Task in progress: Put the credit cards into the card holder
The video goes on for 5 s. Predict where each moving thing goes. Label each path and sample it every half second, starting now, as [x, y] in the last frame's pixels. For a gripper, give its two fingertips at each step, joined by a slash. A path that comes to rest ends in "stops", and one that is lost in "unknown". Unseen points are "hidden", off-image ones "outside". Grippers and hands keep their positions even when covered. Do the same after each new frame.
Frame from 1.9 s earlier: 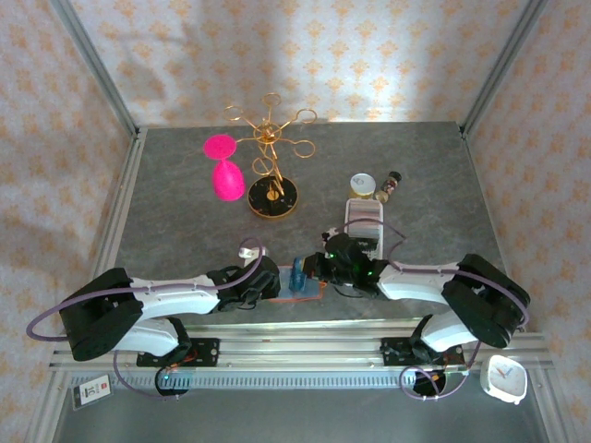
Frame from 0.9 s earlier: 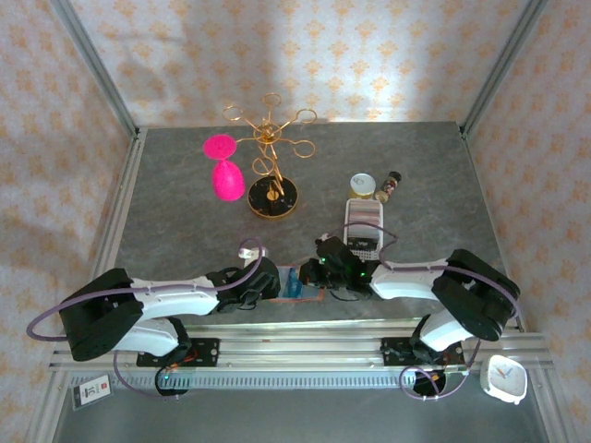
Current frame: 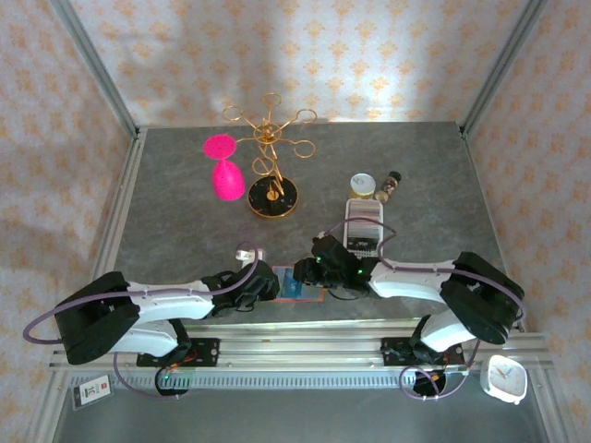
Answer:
robot's right gripper: [295, 272]/[305, 274] [302, 281]/[305, 282] [289, 282]/[292, 282] [299, 274]/[306, 275] [309, 284]/[318, 285] [298, 282]/[310, 284] [291, 278]/[302, 281] [285, 275]/[295, 278] [276, 273]/[286, 277] [272, 269]/[281, 274] [289, 243]/[301, 243]

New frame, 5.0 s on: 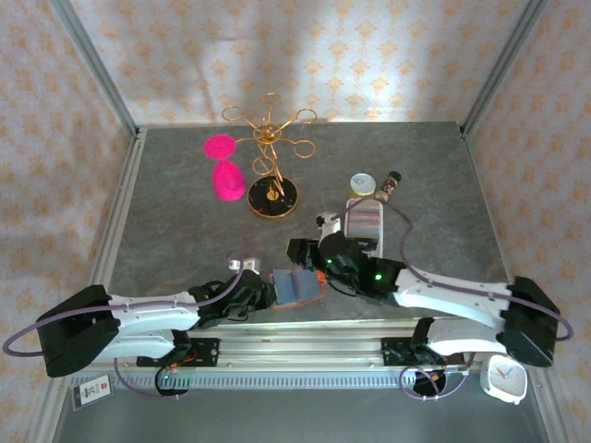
black VIP credit card: [362, 245] hidden hidden hidden hidden hidden hidden hidden hidden [331, 221] [319, 248]
robot's left gripper: [268, 292]/[274, 291] [257, 291]/[266, 290] [263, 284]/[276, 282] [266, 289]/[279, 287] [266, 290]/[279, 288] [267, 290]/[279, 288] [267, 290]/[279, 288] [267, 290]/[279, 288] [269, 287]/[281, 285] [262, 278]/[281, 274] [256, 272]/[276, 265]
robot's right gripper: [290, 242]/[301, 242] [337, 227]/[349, 216] [364, 243]/[373, 220] [361, 246]/[365, 222] [361, 240]/[363, 225] [361, 237]/[362, 227] [362, 235]/[363, 230] [364, 236]/[364, 235] [361, 247]/[361, 246] [346, 222]/[346, 222] [322, 249]/[322, 249]

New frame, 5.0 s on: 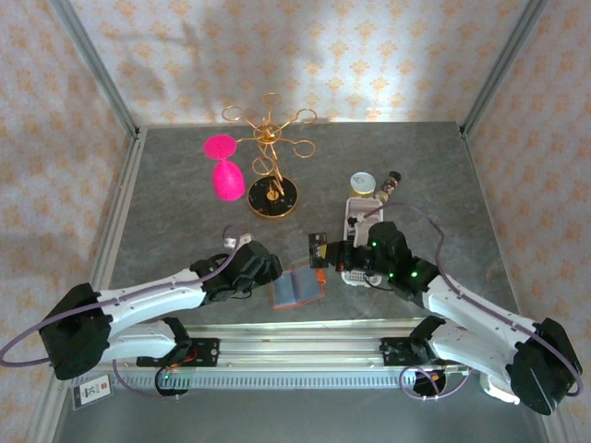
black VIP credit card: [318, 250] [307, 256] [297, 264] [304, 272] [301, 272] [301, 274] [300, 275] [300, 279] [300, 284] stops
robot's left gripper: [256, 273]/[276, 265] [258, 272]/[276, 264] [263, 277]/[279, 269] [266, 285]/[279, 279] [269, 288]/[279, 283] stops
robot's right gripper: [323, 249]/[323, 249] [313, 252]/[313, 252] [301, 262]/[301, 262] [307, 271]/[308, 271] [305, 270]/[305, 270] [304, 272]/[304, 272] [304, 272]/[304, 272] [302, 278]/[302, 278] [304, 281]/[305, 281] [302, 285]/[302, 285] [298, 286]/[298, 286]

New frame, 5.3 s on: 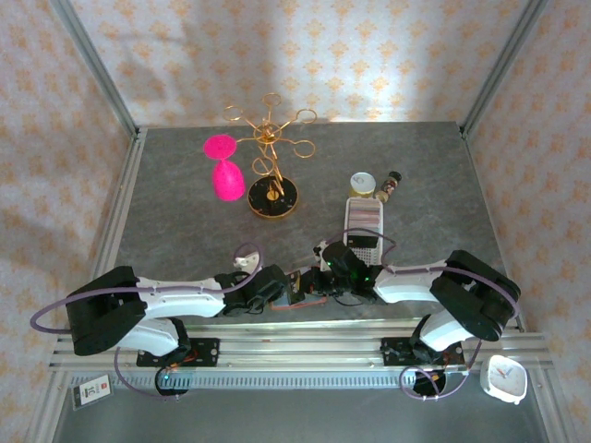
robot's right gripper: [298, 285]/[299, 285] [298, 283]/[298, 283] [293, 282]/[300, 283] [300, 282]/[304, 282] [296, 284]/[296, 284] [291, 285]/[292, 285] [292, 283]/[296, 283] [299, 278]/[306, 278] [305, 282]/[314, 282] stops

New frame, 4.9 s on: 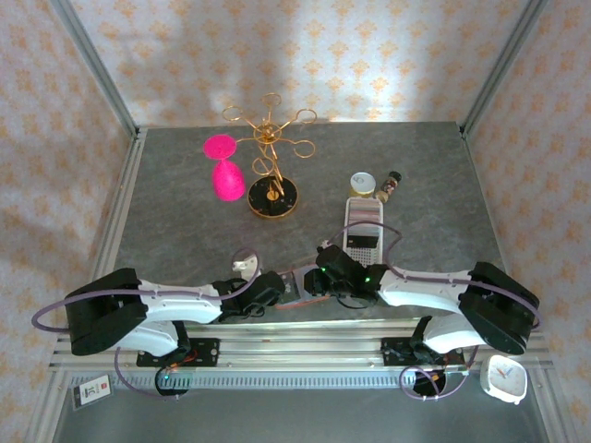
robot's left gripper: [273, 287]/[279, 284] [275, 286]/[281, 284] [275, 287]/[282, 283] [271, 291]/[279, 286] [265, 293]/[274, 288] [264, 293]/[273, 287] [259, 294]/[268, 288] [260, 291]/[270, 285] [264, 280]/[275, 275] [257, 271]/[271, 267] [253, 266]/[267, 263]
robot's right gripper: [307, 282]/[312, 282] [309, 281]/[309, 281] [311, 279]/[311, 279] [294, 280]/[299, 280] [285, 283]/[298, 284] [279, 280]/[294, 281] [276, 282]/[290, 285] [282, 263]/[290, 265] [308, 230]/[325, 210] [365, 220]/[381, 190] [363, 237]/[366, 210]

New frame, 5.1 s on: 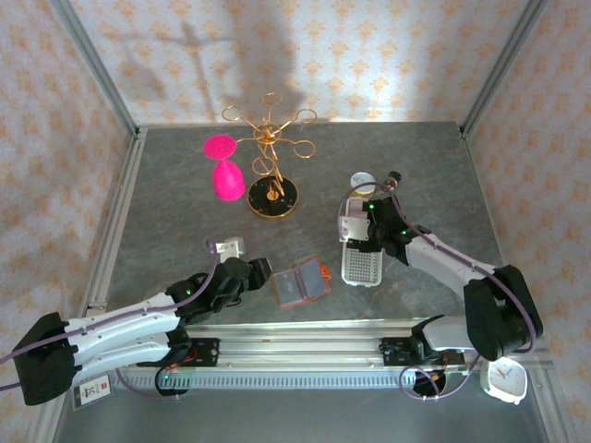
plain black credit card: [362, 242] [362, 242] hidden hidden hidden hidden hidden [355, 243] [327, 244] [318, 261] [308, 278]
robot's left gripper: [252, 265]/[266, 262] [251, 264]/[266, 261] [251, 265]/[265, 261] [251, 266]/[265, 263] [252, 267]/[265, 263] [253, 268]/[266, 264] [255, 275]/[269, 271] [265, 280]/[283, 275] [271, 287]/[289, 282] [274, 289]/[290, 285] [275, 290]/[286, 287]
robot's right gripper: [363, 238]/[365, 210] [361, 242]/[361, 213] [359, 241]/[359, 222] [360, 237]/[360, 228] [361, 235]/[361, 232] [362, 233]/[362, 233] [365, 235]/[365, 235] [354, 229]/[355, 229] [335, 237]/[335, 237] [320, 268]/[320, 268] [315, 273]/[315, 273]

